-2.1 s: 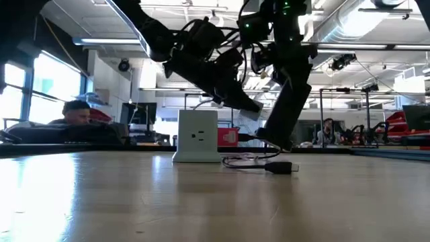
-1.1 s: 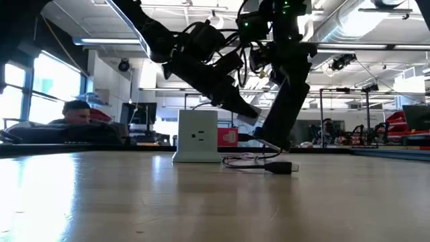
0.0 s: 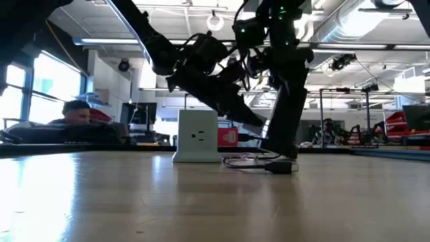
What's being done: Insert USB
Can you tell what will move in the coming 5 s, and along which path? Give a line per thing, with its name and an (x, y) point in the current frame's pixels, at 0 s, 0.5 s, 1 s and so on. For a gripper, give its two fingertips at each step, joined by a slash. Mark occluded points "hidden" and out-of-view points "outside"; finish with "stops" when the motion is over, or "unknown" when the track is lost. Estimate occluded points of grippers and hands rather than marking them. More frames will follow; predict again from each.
white charger with white cable: (254, 124) (268, 131) (273, 133) (278, 134) (282, 136) (283, 136) (283, 136) (288, 135) (279, 128) (254, 124) (246, 128)
black power outlet tower: (286, 122) (296, 125) (301, 125) (305, 126) (309, 126) (310, 126) (310, 126) (316, 125) (307, 121) (281, 122) (271, 125)
left gripper: (263, 124)/(259, 126) (277, 132)/(273, 134) (281, 134)/(277, 135) (285, 135)/(281, 136) (289, 136)/(284, 137) (291, 136)/(286, 137) (290, 135)/(286, 136) (296, 134)/(292, 135) (289, 127)/(284, 128) (263, 125)/(260, 126) (254, 129)/(251, 130)
right gripper: (290, 104)/(286, 107) (298, 106)/(293, 108) (301, 106)/(297, 108) (305, 106)/(300, 108) (309, 106)/(303, 108) (310, 106)/(304, 108) (310, 106)/(305, 108) (315, 105)/(309, 107) (307, 101)/(302, 104) (283, 102)/(279, 105) (274, 106)/(270, 109)

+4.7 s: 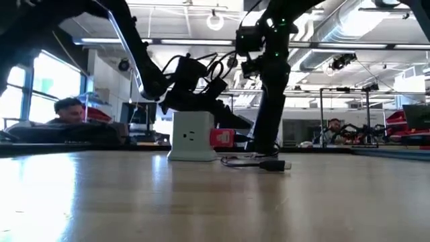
white charger with white cable: (243, 125) (249, 129) (253, 131) (254, 131) (254, 131) (254, 131) (254, 131) (254, 126) (253, 94) (254, 54) (257, 45)
black power outlet tower: (269, 124) (274, 126) (279, 126) (279, 126) (279, 126) (280, 126) (280, 126) (279, 121) (280, 87) (283, 44) (286, 32)
left gripper: (251, 126)/(249, 128) (256, 130)/(254, 131) (260, 131)/(258, 132) (261, 131)/(259, 132) (261, 131)/(259, 132) (262, 131)/(259, 132) (262, 131)/(259, 132) (263, 126)/(259, 127) (262, 91)/(259, 95) (263, 47)/(261, 53) (267, 38)/(264, 44)
right gripper: (272, 105)/(269, 108) (276, 107)/(272, 109) (279, 108)/(275, 110) (281, 106)/(277, 109) (287, 98)/(282, 101) (296, 100)/(293, 99) (282, 125)/(276, 126) (277, 117)/(273, 119) (279, 83)/(275, 87) (283, 41)/(279, 47) (284, 29)/(280, 36)

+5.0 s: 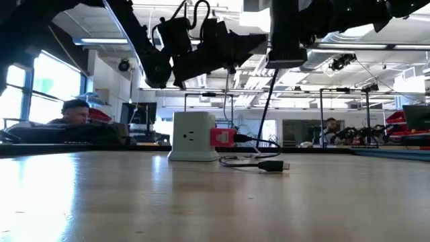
white charger with white cable: (257, 45) (258, 36) (282, 37) (286, 48) (293, 42) (292, 48) (291, 48) (293, 48) (292, 49) (291, 46) (289, 39)
black power outlet tower: (286, 32) (293, 32) (311, 42) (320, 32) (323, 37) (319, 32) (322, 40) (322, 39) (321, 39) (318, 35) (313, 28)
left gripper: (267, 38)/(264, 44) (266, 29)/(265, 37) (284, 30)/(291, 46) (296, 38)/(294, 58) (303, 31)/(301, 52) (301, 38)/(299, 58) (300, 38)/(298, 58) (301, 38)/(299, 58) (300, 39)/(298, 59) (298, 35)/(296, 55) (295, 29)/(294, 48)
right gripper: (284, 29)/(280, 36) (288, 26)/(286, 34) (303, 24)/(302, 42) (312, 12)/(311, 35) (314, 16)/(313, 39) (309, 11)/(308, 34) (311, 19)/(310, 42) (312, 17)/(310, 41) (311, 17)/(309, 41) (308, 14)/(307, 37) (304, 9)/(303, 31)

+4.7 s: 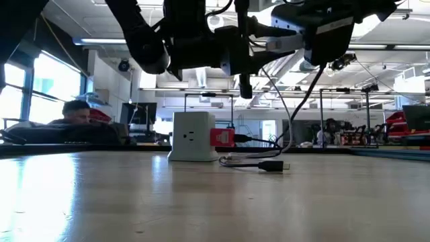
white charger with white cable: (290, 43) (288, 37) (286, 32) (285, 40) (287, 79) (290, 118) (290, 119) (292, 110) (294, 102) (296, 95) (299, 89)
black power outlet tower: (317, 32) (311, 25) (305, 20) (304, 27) (311, 62) (318, 97) (317, 98) (318, 89) (321, 83) (324, 77) (327, 70)
left gripper: (297, 32)/(295, 52) (294, 26)/(293, 46) (292, 22)/(292, 40) (291, 30)/(290, 48) (295, 70)/(292, 86) (300, 111)/(293, 124) (300, 113)/(293, 125) (302, 104)/(296, 117) (304, 96)/(298, 110) (307, 89)/(300, 103) (309, 82)/(302, 97)
right gripper: (307, 12)/(306, 35) (303, 6)/(301, 28) (298, 1)/(297, 22) (298, 9)/(296, 29) (307, 49)/(304, 63) (316, 88)/(311, 97) (315, 88)/(310, 98) (312, 78)/(308, 88) (311, 66)/(307, 77) (311, 54)/(308, 66) (311, 42)/(308, 55)

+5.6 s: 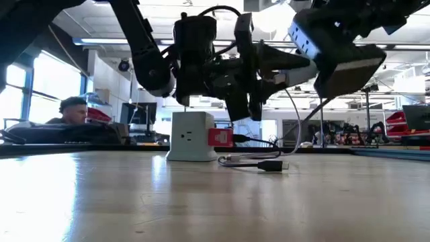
white charger with white cable: (301, 72) (288, 58) (284, 55) (284, 53) (285, 57) (285, 71) (282, 63) (283, 63) (279, 60) (285, 56) (286, 50)
black power outlet tower: (333, 53) (348, 63) (340, 59) (338, 60) (339, 65) (340, 79) (329, 74) (333, 73) (329, 73) (333, 69) (328, 65)
left gripper: (310, 63)/(305, 79) (296, 49)/(291, 65) (292, 46)/(289, 62) (292, 44)/(290, 61) (293, 48)/(290, 65) (294, 63)/(289, 79) (291, 54)/(288, 71) (292, 53)/(290, 70) (294, 48)/(292, 69) (295, 41)/(295, 70) (298, 31)/(300, 68)
right gripper: (308, 21)/(307, 38) (318, 30)/(316, 46) (310, 24)/(308, 42) (307, 24)/(306, 42) (305, 30)/(305, 48) (302, 47)/(302, 63) (296, 40)/(296, 57) (297, 40)/(298, 56) (294, 38)/(295, 54) (300, 34)/(300, 51) (301, 31)/(303, 47)

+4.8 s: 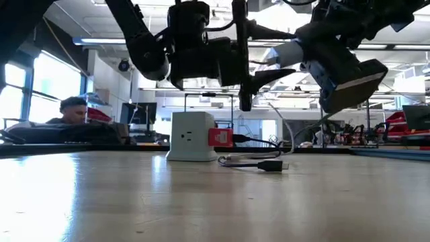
white charger with white cable: (288, 53) (284, 45) (292, 36) (301, 26) (303, 59) (304, 101) (312, 112) stops
black power outlet tower: (335, 67) (319, 62) (319, 51) (318, 40) (321, 73) (326, 116) (332, 128) (336, 128) stops
left gripper: (296, 36)/(296, 71) (302, 24)/(306, 63) (275, 26)/(272, 39) (249, 28)/(238, 16) (244, 31)/(234, 22) (245, 34)/(238, 36) (253, 40)/(247, 43) (238, 28)/(234, 31) (202, 10)/(199, 15) outside outside
right gripper: (303, 32)/(304, 49) (299, 29)/(302, 43) (306, 23)/(307, 35) (312, 18)/(311, 27) (314, 51)/(313, 57) (314, 93)/(313, 98) (317, 111)/(316, 115) (305, 85)/(306, 87) (296, 15)/(301, 30) (282, 7)/(288, 27) (256, 0)/(247, 19)

